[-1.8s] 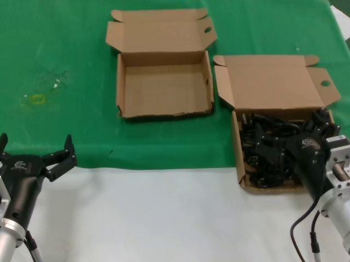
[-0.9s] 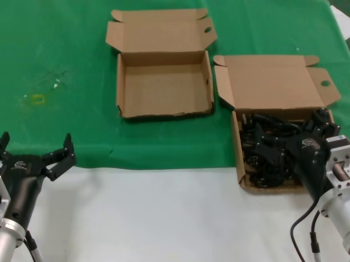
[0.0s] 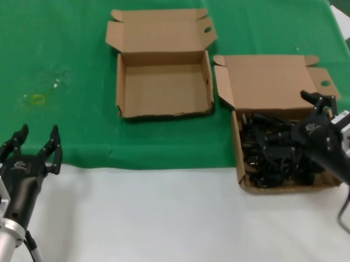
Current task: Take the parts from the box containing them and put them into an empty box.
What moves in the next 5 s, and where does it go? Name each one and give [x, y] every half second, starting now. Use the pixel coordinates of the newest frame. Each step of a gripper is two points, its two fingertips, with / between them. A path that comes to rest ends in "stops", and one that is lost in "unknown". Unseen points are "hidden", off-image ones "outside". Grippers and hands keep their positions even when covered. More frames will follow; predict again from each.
black coiled power cable: [294, 144] [294, 144] [294, 144] [294, 144] [294, 144] [294, 144] [294, 144] [294, 143] [296, 135] [279, 111] [227, 86]
robot's left gripper: [19, 133]/[54, 132] [31, 130]/[44, 130] [35, 129]/[40, 129] stops
robot's right gripper: [257, 128]/[302, 95] [280, 152]/[299, 98] [314, 182]/[294, 126] [335, 184]/[296, 139] [322, 177]/[282, 137] [311, 173]/[276, 136] [303, 172]/[276, 144] [297, 170]/[284, 156] [297, 153]/[291, 147] [276, 125]/[272, 119] [226, 103]/[223, 97]

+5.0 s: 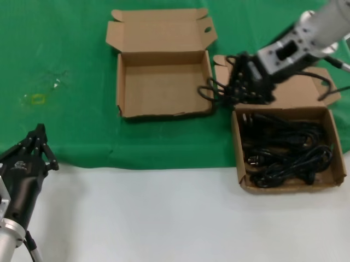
black coiled power cable: [227, 86] [186, 69] [162, 56] [158, 60] [158, 65] [160, 65] [160, 75] [159, 87] stops
robot's left gripper: [36, 129]/[40, 129] [36, 129]/[40, 129] [36, 129]/[40, 129] [36, 129]/[40, 129] [36, 129]/[40, 129] [36, 129]/[40, 129] [36, 129]/[40, 129] [36, 129]/[40, 129] [36, 129]/[40, 129] [33, 130]/[42, 130] [25, 131]/[49, 130]
robot's right gripper: [226, 103]/[223, 97] [180, 83]/[176, 78] [163, 73]/[159, 67] [157, 77]/[154, 71] [156, 82]/[154, 77] [158, 81]/[155, 75] [162, 84]/[158, 74] [160, 85]/[152, 63] [159, 80]/[149, 36] [152, 95]/[143, 44] [127, 123]/[134, 71]

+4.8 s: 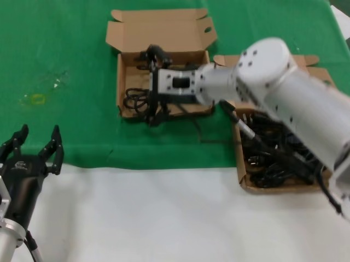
robot's left gripper: [27, 131]/[47, 130] [16, 133]/[56, 132] [7, 137]/[63, 135] [2, 139]/[66, 137] stops
robot's right gripper: [135, 114]/[135, 62] [123, 129]/[141, 80] [143, 129]/[176, 90] [190, 126]/[235, 101] [253, 126]/[305, 114] [259, 126]/[312, 115] stops

